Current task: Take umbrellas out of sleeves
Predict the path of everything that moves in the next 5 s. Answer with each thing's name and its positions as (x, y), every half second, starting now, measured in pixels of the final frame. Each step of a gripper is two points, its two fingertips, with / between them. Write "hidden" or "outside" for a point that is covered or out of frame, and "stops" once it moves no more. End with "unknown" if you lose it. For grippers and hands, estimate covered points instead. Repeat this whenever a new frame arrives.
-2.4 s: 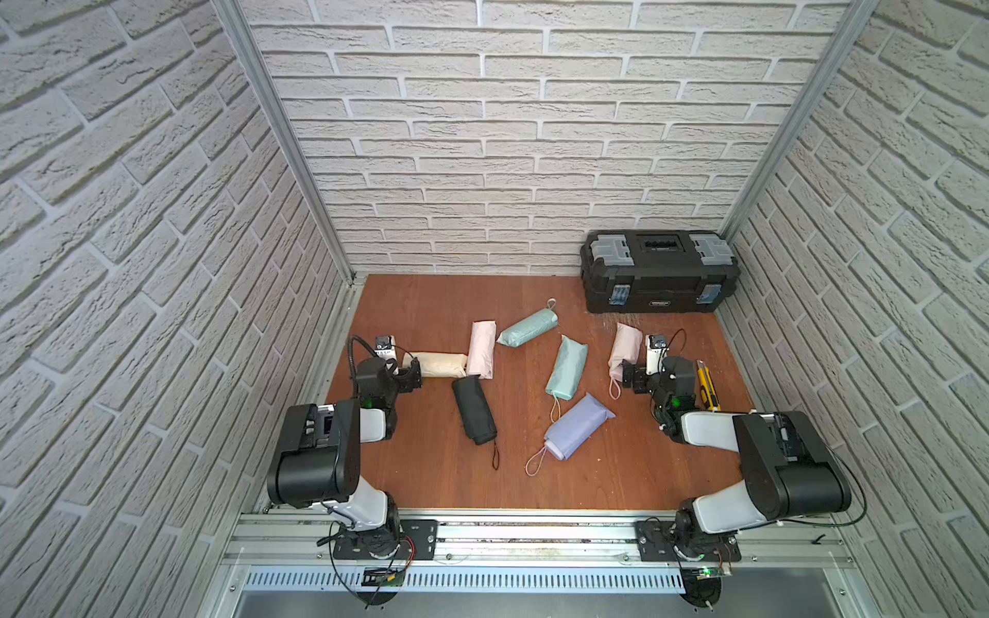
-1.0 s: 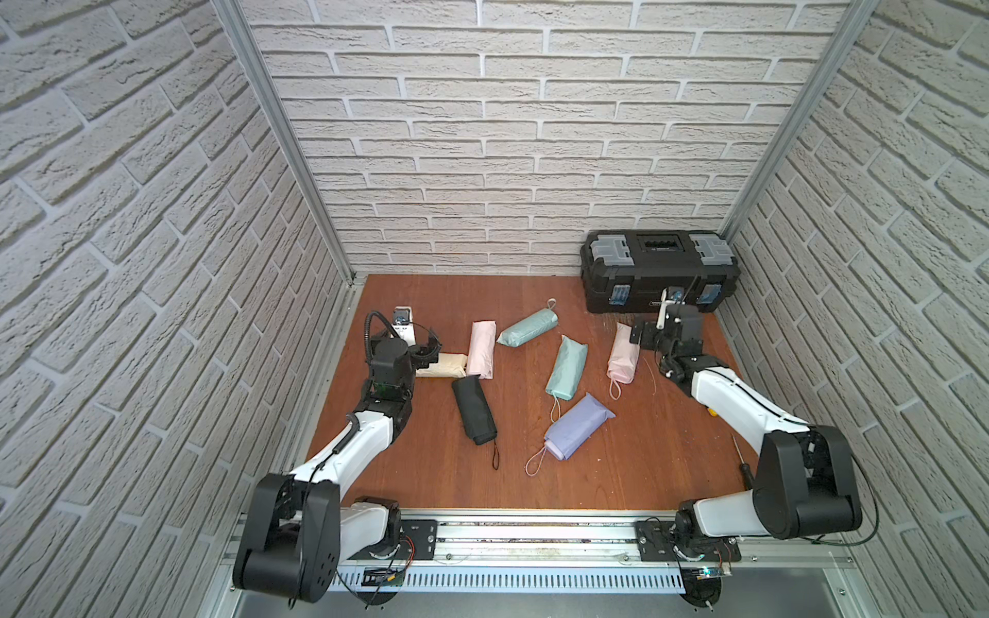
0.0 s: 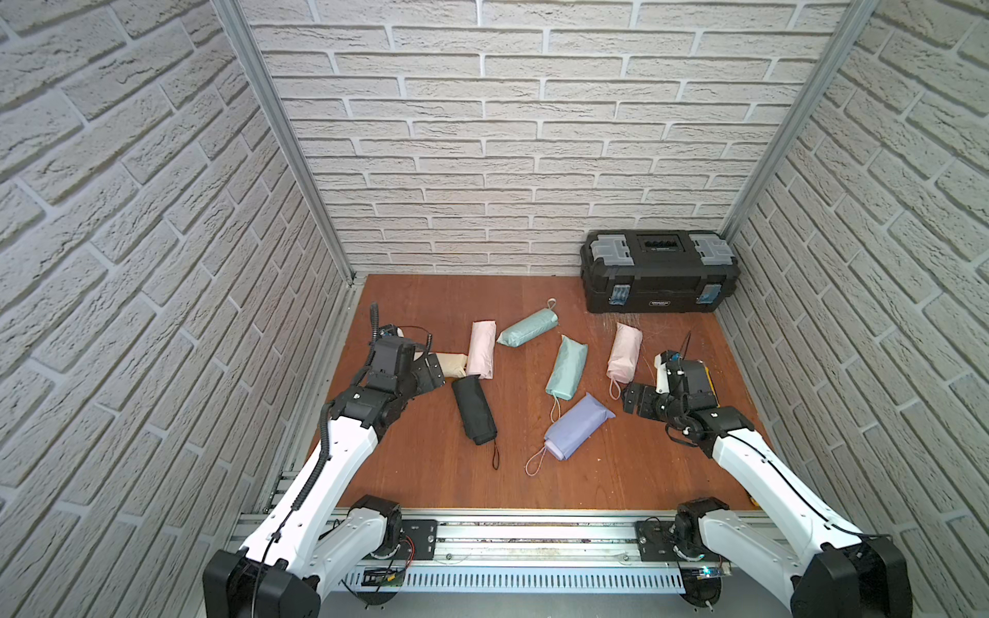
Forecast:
robot's left gripper: (397, 378)/(435, 365) (411, 380)/(446, 364) (424, 364)/(451, 339) (437, 371)/(457, 343) (436, 374)/(456, 347) (431, 375)/(452, 352) (426, 378)/(449, 356) (432, 377)/(446, 362) (417, 376)/(438, 365) (421, 361)/(445, 361) (416, 349)/(446, 356)
robot's right gripper: (622, 393)/(657, 401) (615, 396)/(650, 403) (612, 396)/(647, 402) (613, 394)/(648, 400) (614, 394)/(649, 400) (615, 392)/(650, 398) (615, 394)/(651, 400) (616, 393)/(651, 399) (616, 393)/(651, 399) (595, 393)/(629, 394) (569, 400)/(602, 394)

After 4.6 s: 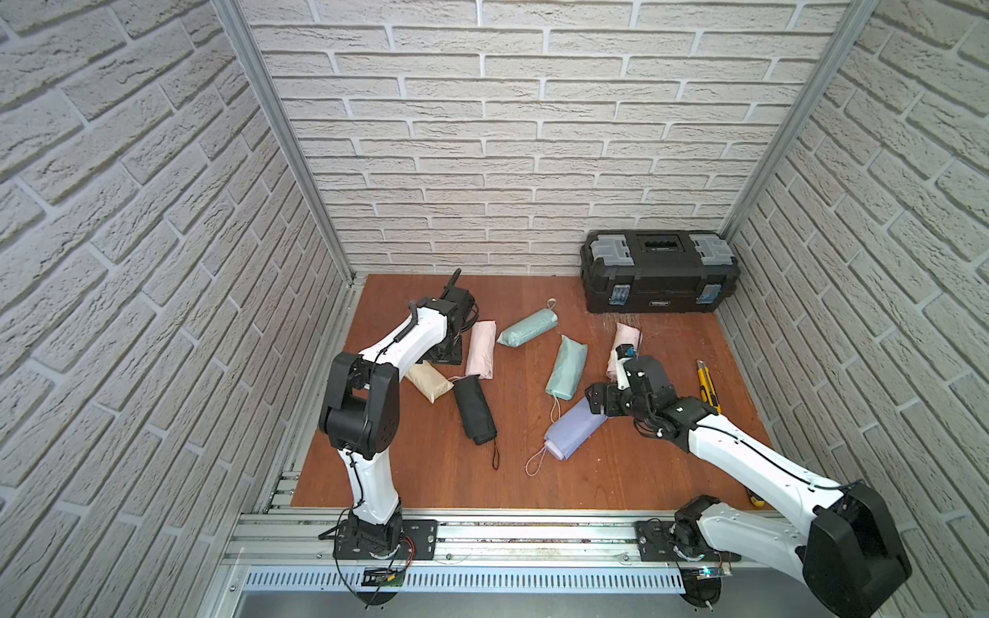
beige folded umbrella: (428, 377) (428, 377) (428, 377) (428, 377) (427, 375) (421, 368) (408, 375) (408, 375) (408, 375) (428, 371) (430, 369)
robot's left gripper: (420, 360)/(445, 361) (430, 342)/(456, 357) (436, 363)/(437, 390) (434, 374)/(430, 399) (436, 372)/(434, 395) (436, 335)/(444, 354) (390, 321)/(409, 335) (384, 356)/(396, 358) (384, 387)/(391, 387) (406, 383)/(418, 385) (405, 362)/(417, 362)
robot's right gripper: (586, 392)/(620, 390) (568, 400)/(601, 394) (569, 409)/(600, 401) (569, 411)/(600, 402) (571, 415)/(603, 406) (573, 416)/(606, 407) (574, 416)/(607, 408) (574, 417)/(607, 408) (575, 416)/(608, 408) (576, 417)/(609, 408) (557, 417)/(588, 404)

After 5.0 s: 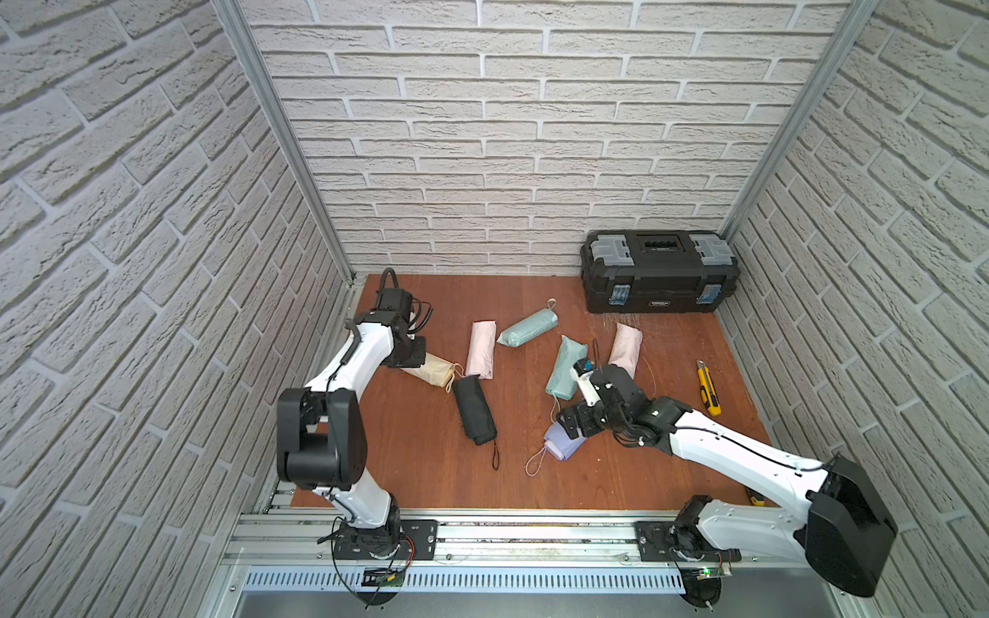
black sleeved umbrella: (474, 408) (474, 408) (474, 408) (493, 403) (512, 399) stops
robot's left gripper: (405, 362)/(417, 362) (408, 322)/(417, 320) (384, 326)/(420, 317) (378, 326)/(415, 315) (377, 338)/(412, 325) (378, 338)/(413, 325) (379, 338)/(414, 324) (379, 338)/(413, 323) (382, 353)/(414, 337) (395, 336)/(416, 325) (409, 337)/(429, 332)
robot's right gripper: (557, 417)/(588, 404) (449, 411)/(474, 389) (431, 421)/(458, 405) (466, 413)/(495, 399) (455, 386)/(470, 376) (454, 390)/(467, 382) (451, 389)/(462, 381) (458, 387)/(458, 387) (462, 399)/(463, 399) stops

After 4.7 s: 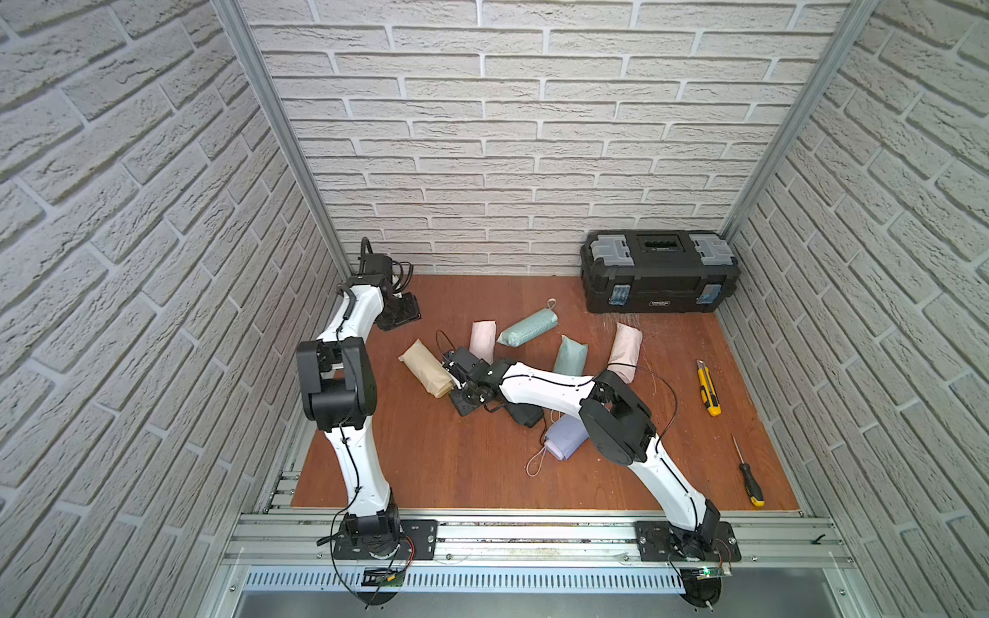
beige umbrella sleeve: (425, 369) (425, 369) (426, 370) (426, 372) (424, 371) (420, 365) (415, 352) (412, 344) (409, 337) stops
robot's left gripper: (402, 324)/(420, 317) (409, 341)/(429, 337) (416, 348)/(423, 347) (418, 347)/(419, 347) (414, 347)/(415, 347) (410, 330)/(410, 330) (408, 323)/(408, 323) (398, 314)/(399, 314) (395, 304)/(398, 305) (396, 293)/(409, 298) (391, 306)/(410, 301)
robot's right gripper: (462, 399)/(462, 399) (462, 399)/(462, 399) (462, 399)/(462, 399) (462, 400)/(462, 399) (461, 405)/(462, 404) (457, 414)/(457, 414) (455, 415)/(455, 415) (461, 423)/(471, 416) (493, 435)/(503, 427) (504, 442)/(514, 434) (463, 409)/(473, 401)

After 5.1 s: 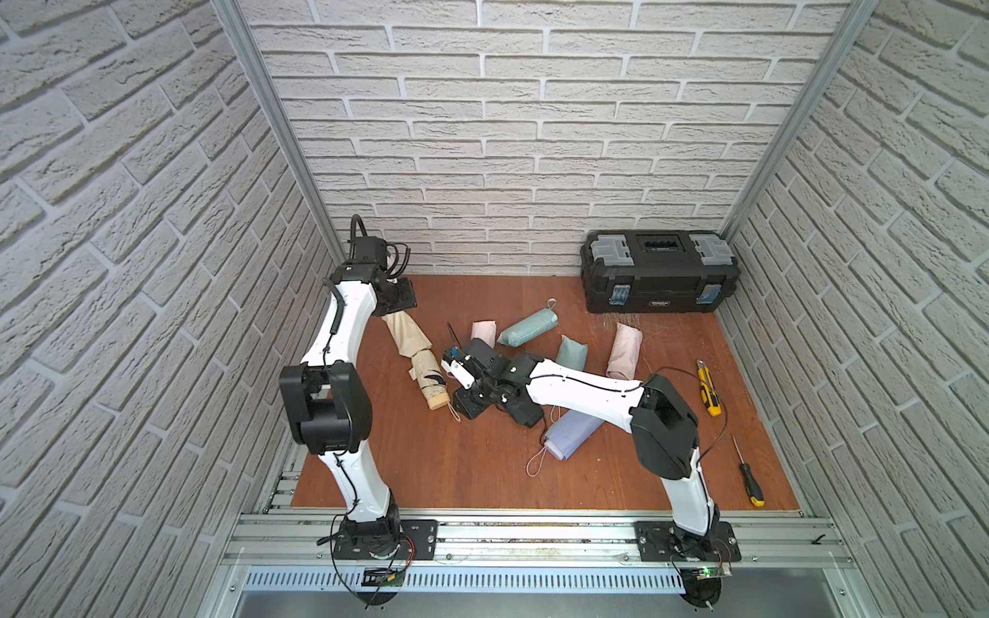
black sleeved umbrella: (513, 399) (513, 399) (513, 399) (513, 399) (513, 399) (513, 399) (513, 399) (514, 399) (516, 400) (528, 398) (541, 396)
robot's left gripper: (395, 307)/(414, 301) (396, 316)/(417, 309) (398, 311)/(417, 303) (399, 311)/(418, 302) (400, 310)/(419, 302) (400, 311)/(419, 302) (400, 311)/(419, 302) (399, 311)/(418, 302) (400, 312)/(419, 303) (407, 319)/(426, 310) (414, 322)/(433, 314)
robot's right gripper: (455, 406)/(466, 398) (426, 391)/(442, 380) (426, 385)/(446, 374) (422, 377)/(441, 369) (417, 377)/(436, 371) (407, 375)/(425, 372) (417, 384)/(435, 381) (414, 397)/(431, 394) (448, 383)/(466, 379) (493, 389)/(512, 385) (483, 362)/(502, 359)

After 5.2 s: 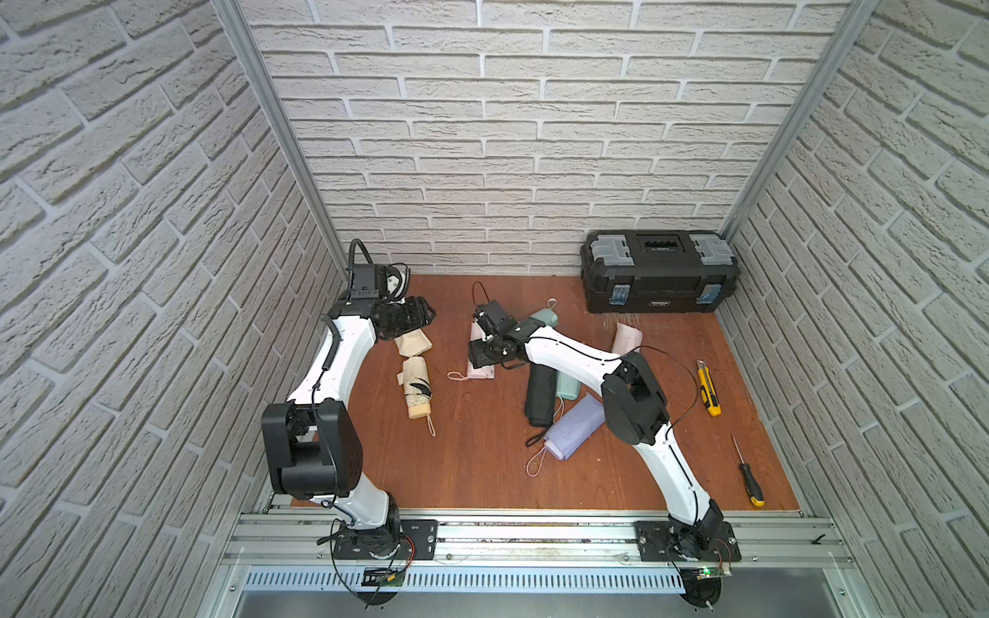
robot's right gripper: (471, 357)/(491, 353) (464, 360)/(485, 354) (470, 363)/(485, 356) (468, 371)/(481, 362) (476, 387)/(493, 372) (473, 393)/(493, 384) (458, 392)/(480, 390) (462, 400)/(482, 400) (472, 405)/(484, 405) (488, 410)/(498, 408) (488, 405)/(495, 402)

